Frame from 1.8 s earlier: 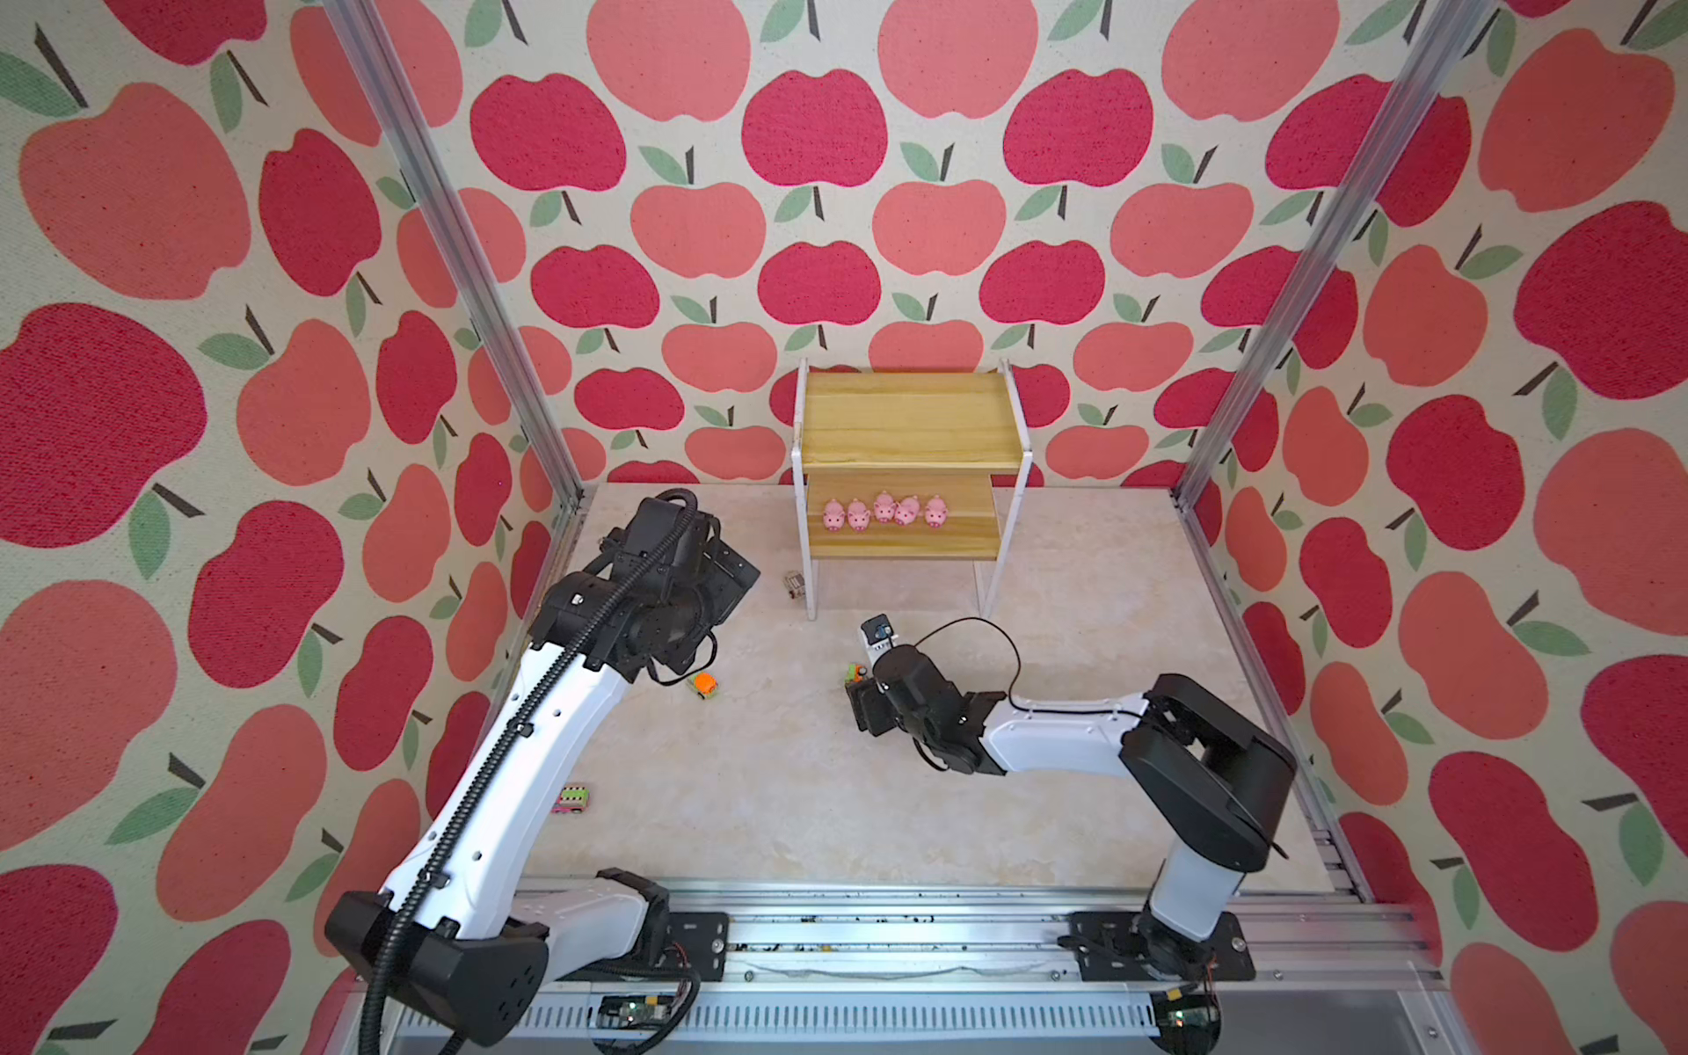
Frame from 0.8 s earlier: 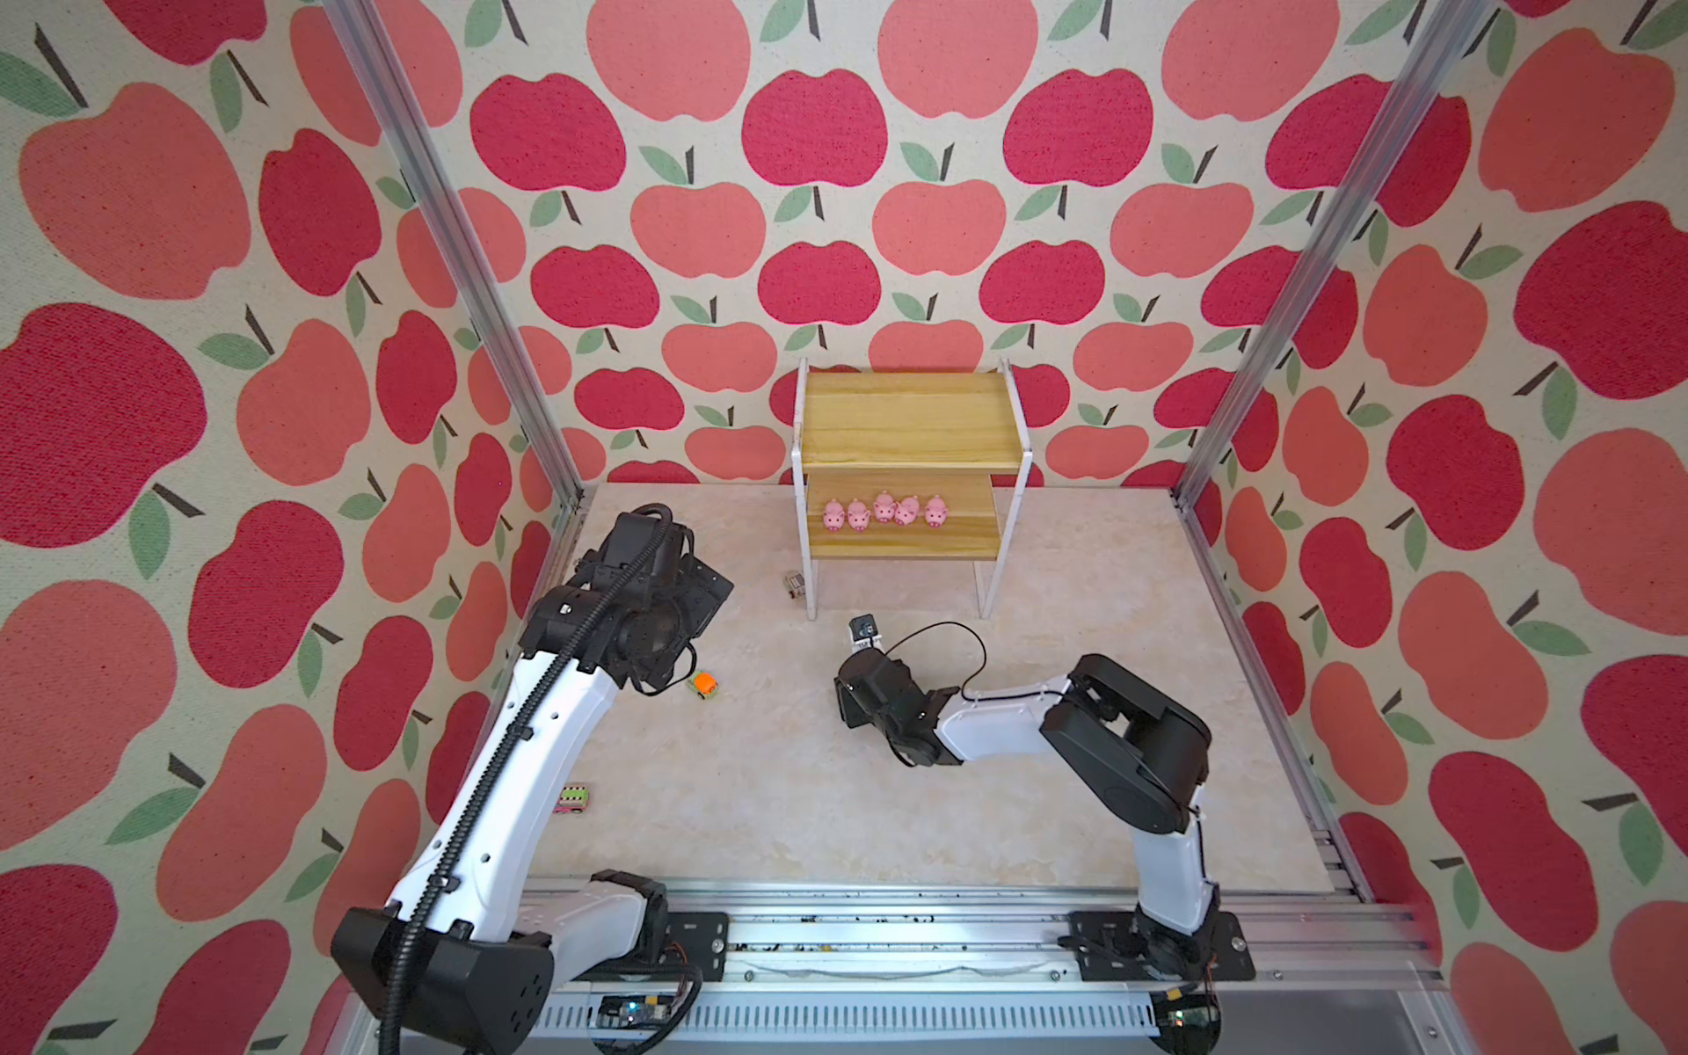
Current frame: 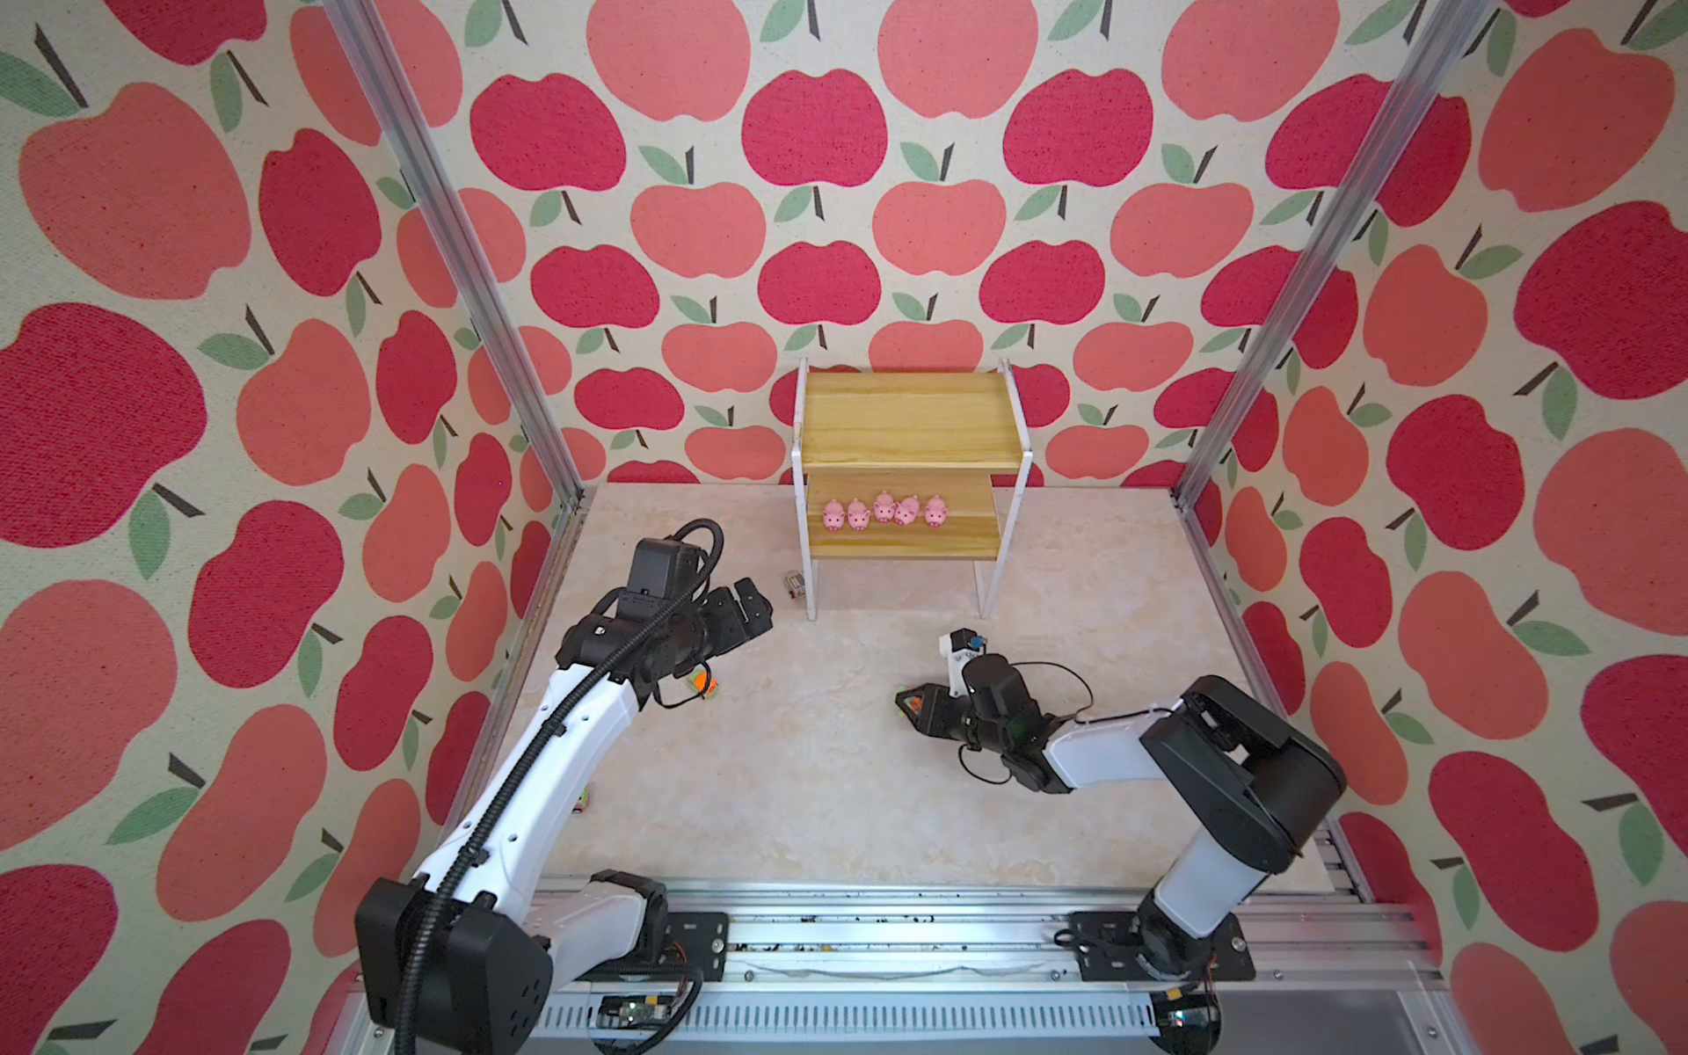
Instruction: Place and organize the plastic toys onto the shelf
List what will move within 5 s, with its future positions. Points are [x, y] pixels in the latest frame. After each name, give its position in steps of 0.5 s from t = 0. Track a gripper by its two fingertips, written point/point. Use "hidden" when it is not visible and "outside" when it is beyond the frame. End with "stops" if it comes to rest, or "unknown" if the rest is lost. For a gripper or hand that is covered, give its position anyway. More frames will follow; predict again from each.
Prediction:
green toy truck with orange front: [915, 704] [960, 719] [963, 720] [963, 720] [963, 720] [925, 716] [862, 709] [860, 707] [861, 706] [865, 696] hidden
robot's left gripper: [711, 639]/[769, 607] [739, 618]/[798, 598] [801, 629]/[855, 645] [811, 641]/[860, 669] [811, 637]/[860, 667] [801, 627]/[851, 655] [756, 606]/[811, 622] [730, 600]/[787, 608] stops
robot's right gripper: [898, 700]/[911, 702] [967, 692]/[986, 713] [979, 694]/[1013, 688] [967, 704]/[995, 682] [963, 740]/[984, 715] [944, 732]/[953, 717] [870, 732]/[879, 717] [854, 734]/[873, 703] [850, 718]/[865, 696] [856, 704]/[865, 691] [888, 528]/[905, 517]

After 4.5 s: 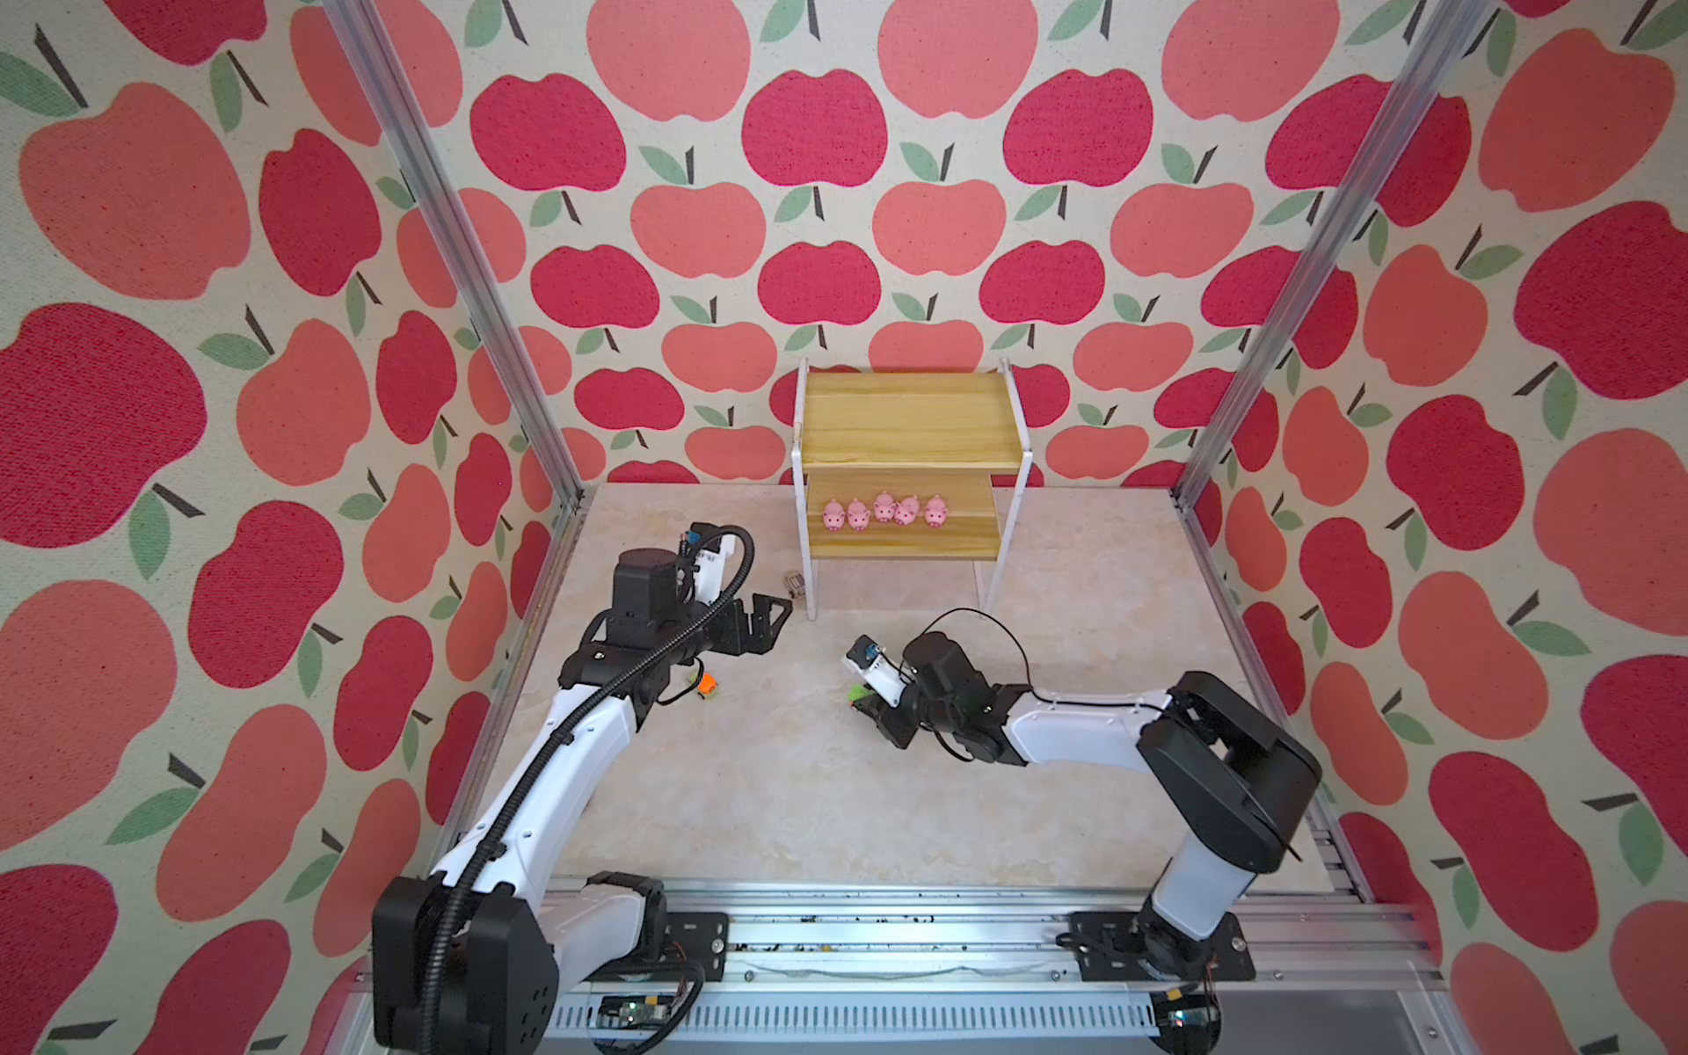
green toy truck with orange front: [865, 696] hidden hidden hidden hidden hidden hidden [989, 422] stops
orange toy truck with green front: [702, 683] [702, 683] [702, 683] [702, 683] [702, 683] [702, 683] [702, 683] [702, 683] [702, 683] [723, 695] [771, 732]
robot's left gripper: [734, 598]/[790, 605] [730, 590]/[787, 599] [770, 605]/[827, 628] [776, 609]/[831, 633] [776, 610]/[831, 634] [737, 600]/[796, 613] [635, 609]/[693, 586] [608, 627]/[661, 592] stops
robot's right gripper: [856, 704]/[865, 691] [888, 529]/[904, 517] [944, 417]/[963, 412] [963, 417]/[981, 413] [976, 412]/[1000, 409] [962, 396]/[1015, 386] [825, 640]/[862, 599] [721, 713]/[750, 670] [680, 685]/[708, 646] [694, 694]/[704, 680] [773, 760]/[782, 742]

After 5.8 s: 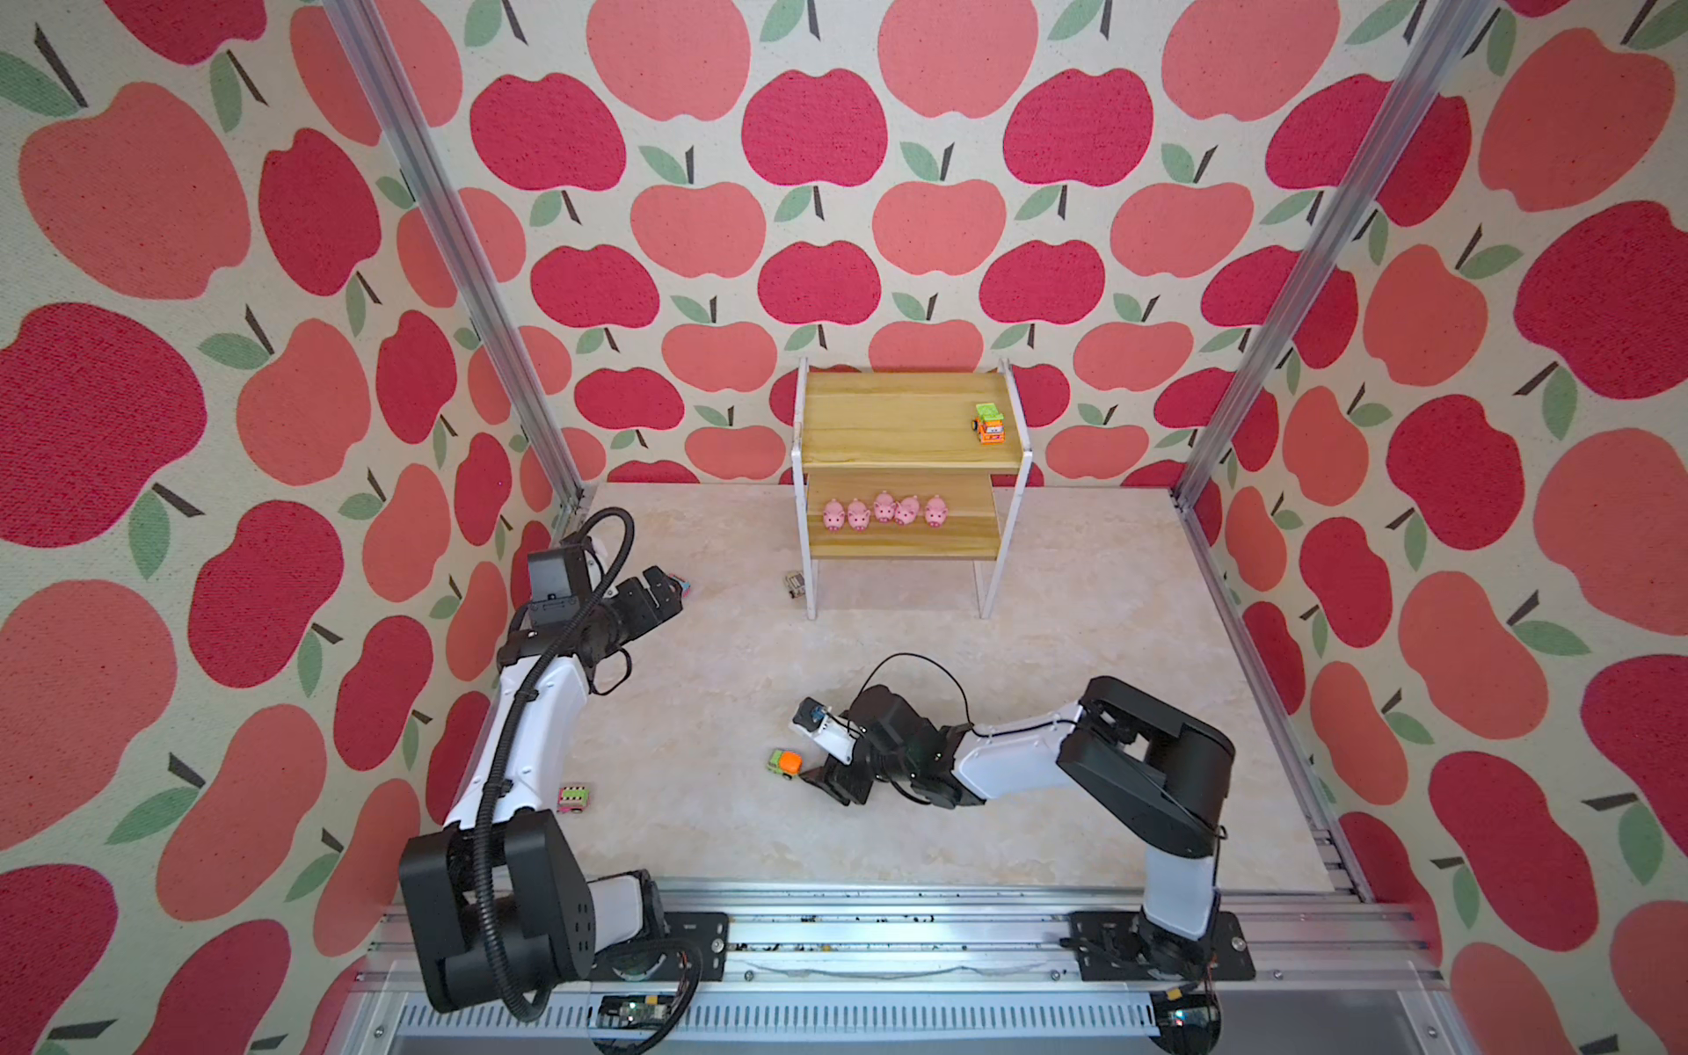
orange toy truck with green front: [783, 762] [781, 760] [781, 760] [781, 760] [785, 736] [786, 713] [786, 705] [786, 704] hidden hidden [838, 595]
robot's left gripper: [626, 619]/[679, 587] [632, 618]/[684, 587] [635, 618]/[687, 588] [637, 618]/[690, 588] [640, 617]/[693, 588] [640, 617]/[694, 589] [641, 617]/[694, 589] [660, 611]/[719, 592] stops
robot's right gripper: [804, 778]/[820, 741] [811, 750]/[829, 717] [797, 797]/[811, 755] [779, 784]/[795, 743] [795, 750]/[813, 714] [804, 717]/[825, 685] [796, 690]/[819, 662] [800, 695]/[835, 673] [775, 723]/[810, 704] [780, 710]/[796, 702] [828, 604]/[846, 596]

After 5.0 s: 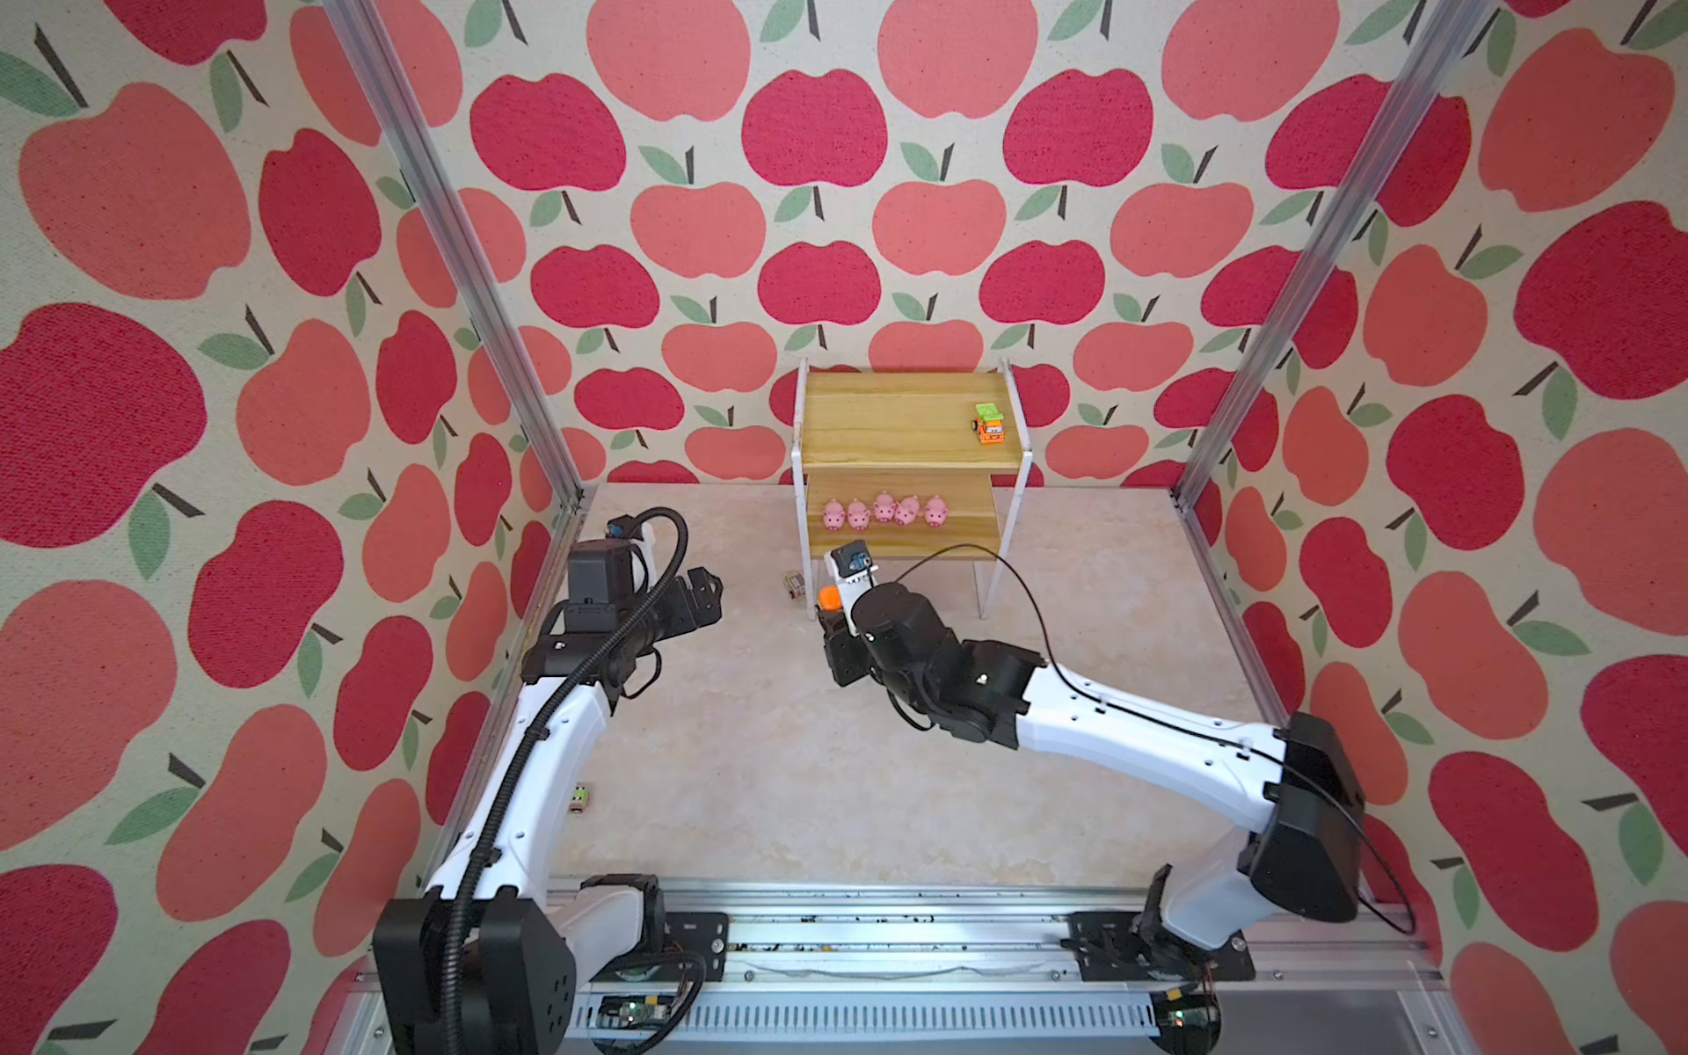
orange toy truck with green front: [831, 607] [939, 433] [947, 419] stops
robot's left gripper: [661, 601]/[720, 584] [738, 555]/[803, 563] [765, 584]/[825, 598] [772, 588]/[830, 602] [774, 590]/[831, 605] [774, 590]/[832, 605] [774, 591]/[832, 605] [775, 591]/[833, 605] [775, 591]/[833, 605] [747, 586]/[806, 589] [661, 604]/[717, 579]
robot's right gripper: [820, 617]/[838, 609] [926, 439]/[949, 434] [941, 429]/[961, 426] [933, 411]/[953, 409] [933, 416]/[952, 414] [936, 415]/[955, 414] [937, 421]/[956, 419] [938, 422]/[957, 420] [931, 417]/[967, 414] [907, 395]/[964, 381] [816, 657]/[860, 611]

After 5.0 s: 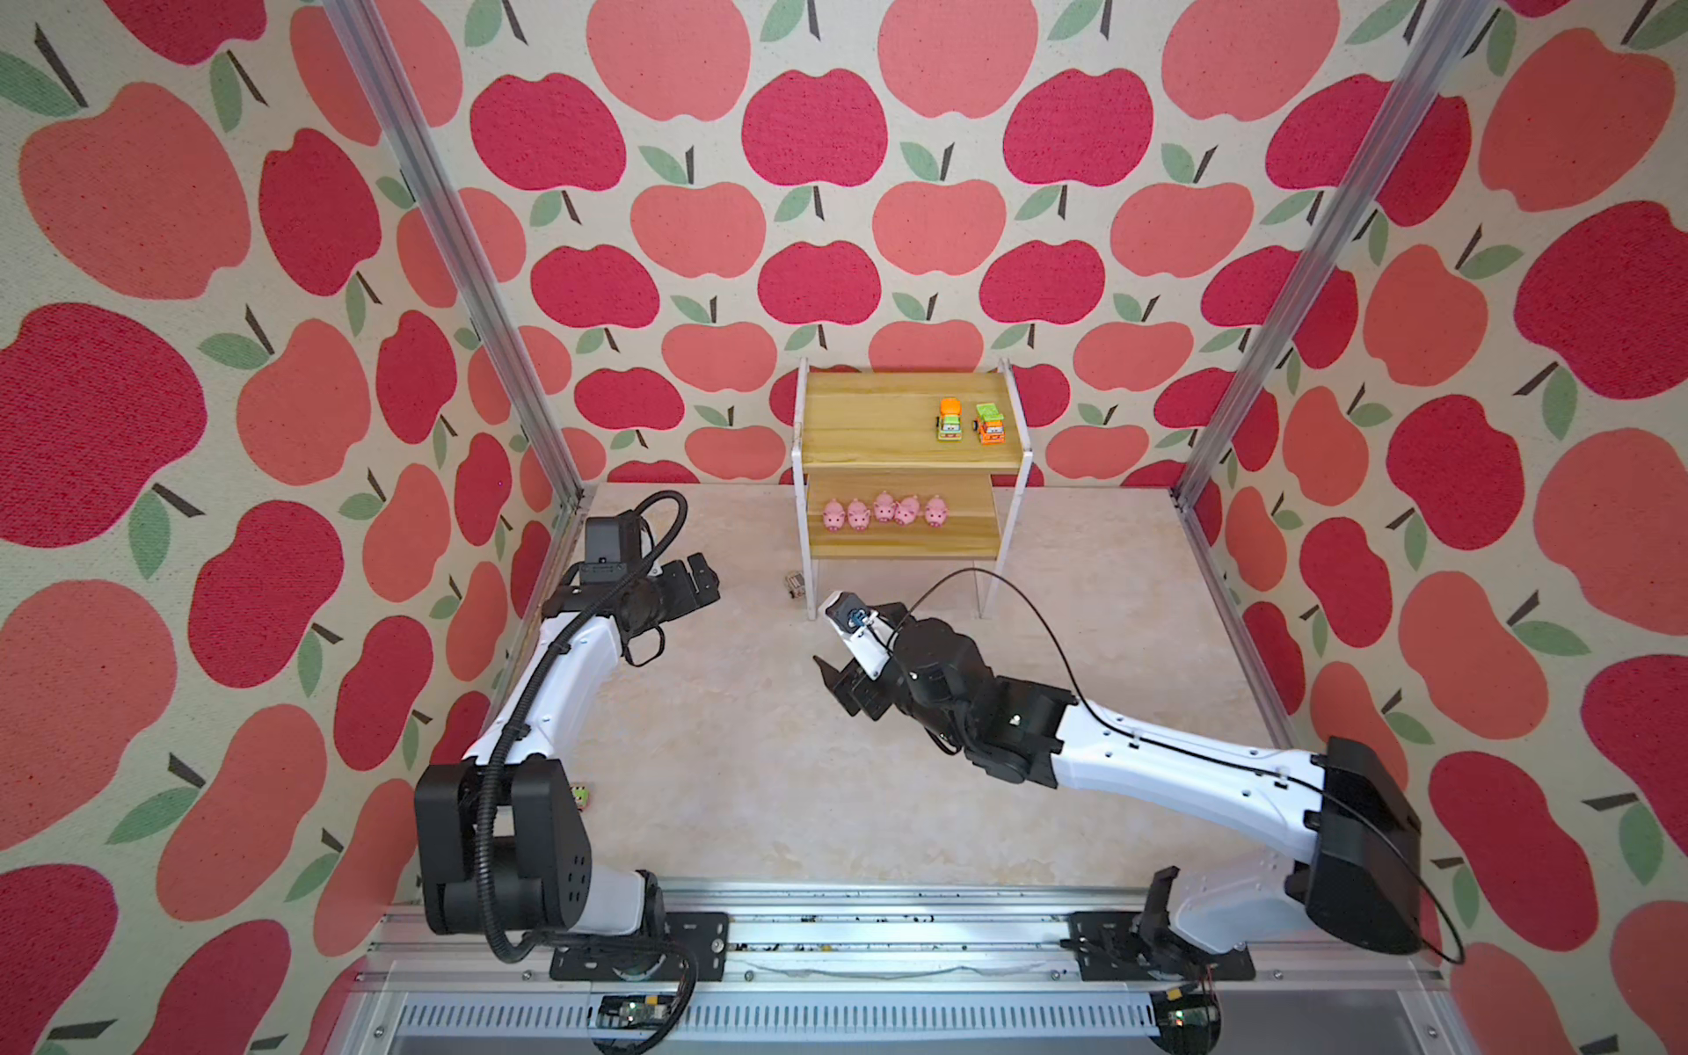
pink and green toy truck: [572, 797] [572, 797] [572, 797] [572, 797] hidden hidden [599, 752] hidden hidden hidden hidden
robot's left gripper: [661, 604]/[717, 579] [598, 639]/[654, 597] [551, 785]/[591, 723] [556, 832]/[577, 773] [565, 822]/[579, 777] [568, 810]/[576, 784] [603, 744]/[614, 728] [591, 763]/[627, 717] [580, 792]/[609, 736] [594, 764]/[604, 743] [640, 741]/[651, 728]
robot's right gripper: [816, 657]/[860, 611] [723, 787]/[737, 731] [698, 774]/[709, 721] [732, 774]/[744, 726] [746, 773]/[758, 726] [762, 768]/[775, 723] [825, 678]/[848, 643] [857, 664]/[884, 632] [829, 696]/[853, 655] [832, 700]/[855, 659] [869, 687]/[898, 649]

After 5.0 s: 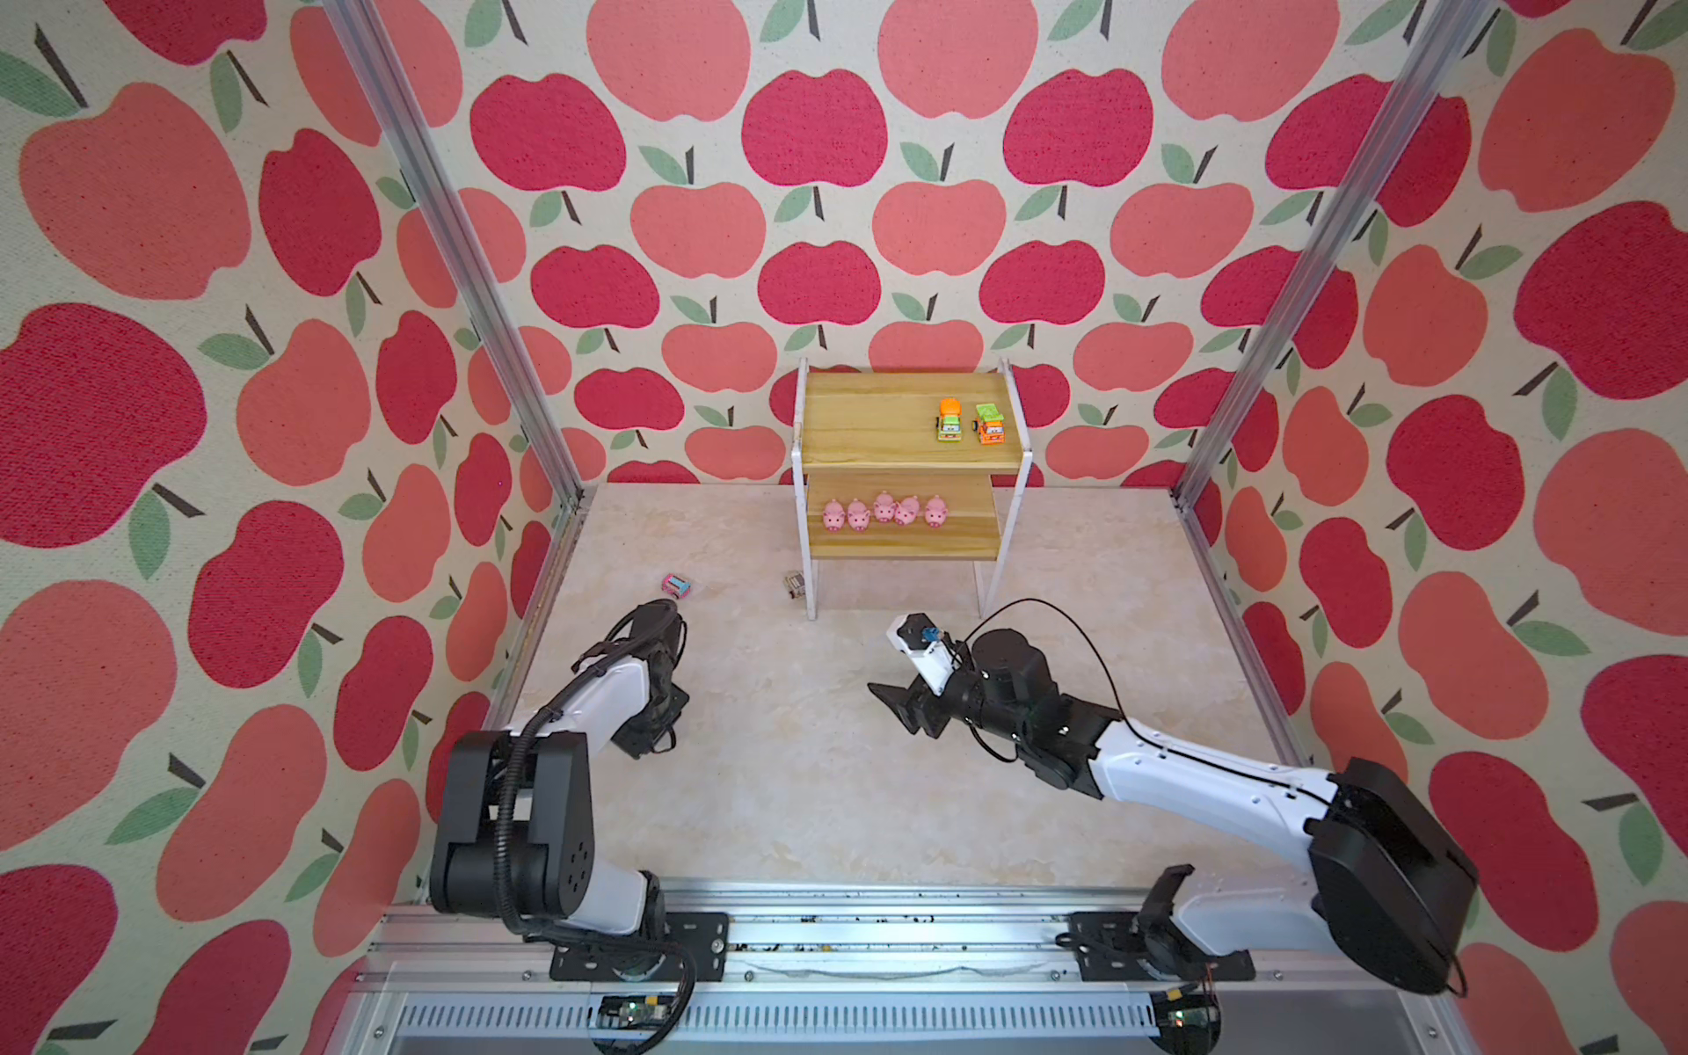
pink and green toy truck: hidden hidden hidden [789, 683] [791, 685] [797, 690] [846, 697] [895, 702] [896, 702] [902, 652] [917, 502]
robot's left gripper: [640, 741]/[651, 728] [821, 731]/[836, 727] [771, 715]/[810, 694] [738, 701]/[780, 670] [709, 705]/[752, 660] [706, 695]/[748, 650] [708, 693]/[751, 650] [715, 693]/[758, 651] [723, 691]/[771, 656] [720, 685]/[771, 653] [712, 631]/[773, 608]
robot's right gripper: [869, 687]/[898, 649] [966, 640]/[1009, 618] [977, 673]/[1019, 652] [861, 729]/[892, 696] [791, 711]/[811, 666] [778, 695]/[787, 678] [832, 691]/[845, 685] [903, 678]/[930, 690] [890, 705]/[925, 693] [888, 697]/[900, 691] [892, 512]/[910, 505]

